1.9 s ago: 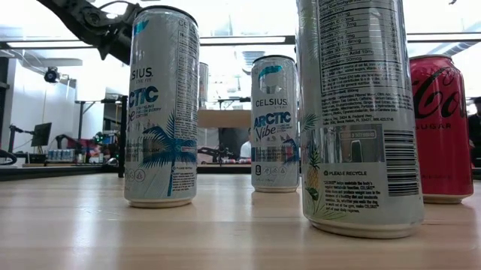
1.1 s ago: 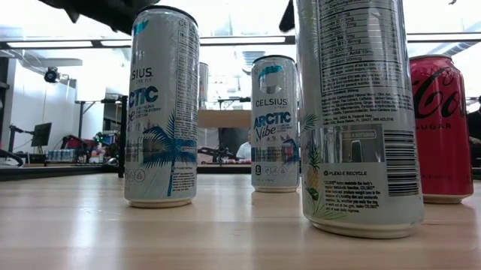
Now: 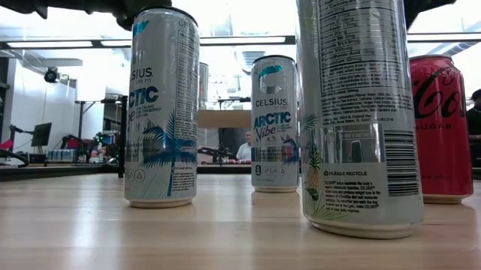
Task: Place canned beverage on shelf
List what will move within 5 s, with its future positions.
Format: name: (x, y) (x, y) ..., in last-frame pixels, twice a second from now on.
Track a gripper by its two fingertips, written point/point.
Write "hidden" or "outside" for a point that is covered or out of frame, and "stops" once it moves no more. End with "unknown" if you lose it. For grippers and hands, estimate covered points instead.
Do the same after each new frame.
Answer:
robot's left gripper: (172, 3)/(172, 3) outside (198, 11)/(198, 11) (202, 11)/(202, 11) (202, 9)/(202, 9) (202, 9)/(202, 9) (201, 15)/(201, 15) stops
robot's right gripper: (405, 33)/(405, 33) (385, 42)/(392, 45) (349, 54)/(374, 63) (318, 67)/(344, 76) (312, 78)/(336, 83) (311, 88)/(334, 90) (308, 92)/(332, 94) (315, 111)/(337, 111) (322, 109)/(336, 110) (322, 47)/(334, 55) outside/(283, 10)

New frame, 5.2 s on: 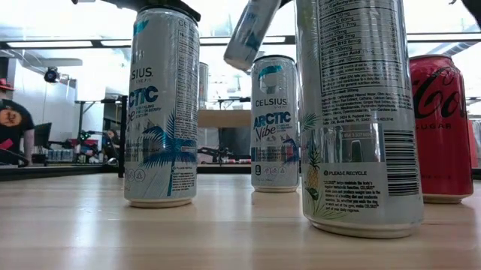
white and blue Celsius Arctic Vibe can: (255, 25) (266, 63) (274, 76) (269, 78) (263, 79) (260, 79) (260, 79) (260, 79) (260, 79) (260, 79) (256, 79)
robot's left gripper: (200, 19)/(200, 19) (200, 20)/(200, 20) (200, 20)/(200, 20) (200, 21)/(200, 21) (200, 21)/(200, 21) (200, 21)/(200, 21) (201, 15)/(201, 15) outside (241, 24)/(241, 24) (252, 39)/(252, 39) (251, 50)/(251, 50)
robot's right gripper: outside/(266, 14) (270, 41)/(277, 48) (272, 55)/(279, 60) (267, 60)/(275, 65) (259, 61)/(269, 65) (262, 57)/(273, 62) (269, 24)/(277, 31) (265, 6)/(265, 7) (265, 25)/(266, 25) (267, 43)/(267, 43) (267, 46)/(267, 46)

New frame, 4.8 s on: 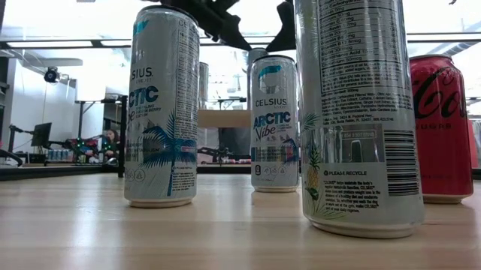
white and blue Celsius Arctic Vibe can: (259, 79) (253, 79) (251, 80) (250, 81) (250, 82) (251, 85) stops
robot's left gripper: (251, 49)/(251, 49) (252, 46)/(252, 46) (247, 42)/(247, 42) (229, 18)/(229, 18) (202, 10)/(202, 10) (201, 9)/(201, 9) (202, 11)/(202, 11) (201, 14)/(201, 14) outside outside outside
robot's right gripper: (267, 47)/(267, 47) (270, 49)/(270, 49) (264, 46)/(264, 46) (244, 67)/(244, 68) (245, 74)/(245, 74) (249, 76)/(249, 76) (249, 82)/(249, 82) (250, 72)/(250, 72) (259, 15)/(259, 15) outside outside/(270, 22)

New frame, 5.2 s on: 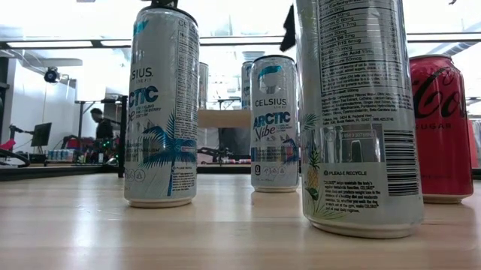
white and blue Celsius Arctic Vibe can: (275, 124) (275, 124) (270, 107) (261, 79) (256, 47) (265, 61) (270, 78) stops
robot's left gripper: outside outside outside outside outside outside (208, 6)/(208, 6) stops
robot's right gripper: (285, 28)/(282, 50) (286, 66)/(281, 85) (270, 73)/(268, 88) (263, 47)/(262, 59) (256, 7)/(258, 18) (268, 33)/(270, 38) (270, 52)/(272, 57) (269, 54)/(271, 59) (271, 52)/(273, 57) (279, 37)/(280, 40) (281, 64)/(281, 65)

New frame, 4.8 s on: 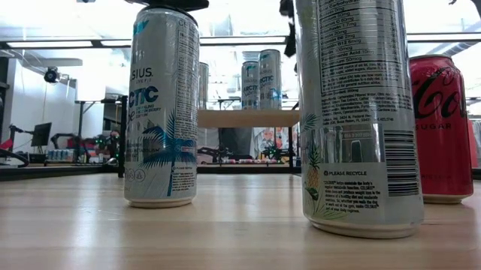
white and blue Celsius Arctic Vibe can: (270, 81) (268, 81) (264, 80) (264, 80) (255, 80) stops
robot's left gripper: (208, 5)/(208, 5) (208, 4)/(208, 4) (209, 2)/(209, 2) (208, 2)/(208, 2) (208, 2)/(208, 2) (208, 4)/(208, 4) outside (174, 32)/(174, 32) (164, 73)/(160, 69) (173, 93)/(170, 92) (176, 120)/(176, 123)
robot's right gripper: (286, 52)/(289, 54) (272, 69)/(272, 69) (270, 61)/(270, 61) (283, 67)/(284, 67) (269, 67)/(269, 67) (274, 61)/(274, 61) (276, 12)/(276, 12) outside outside outside outside

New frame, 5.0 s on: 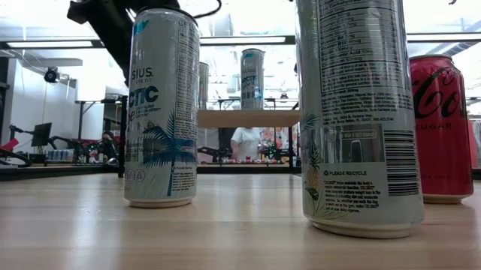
pink and silver drink can: hidden hidden (177, 49) (170, 19) (175, 13) (175, 15) (180, 10) (189, 5) (206, 0) (222, 0) (239, 0)
robot's left gripper: (176, 120)/(176, 123) (172, 124)/(173, 126) (181, 48)/(178, 36) (172, 8)/outside (174, 1)/outside (175, 1)/outside (177, 3)/outside outside outside outside outside
robot's right gripper: outside (245, 7)/(245, 7) outside outside outside (225, 7)/(225, 7) outside outside/(215, 9) outside/(194, 14) outside/(215, 4) outside

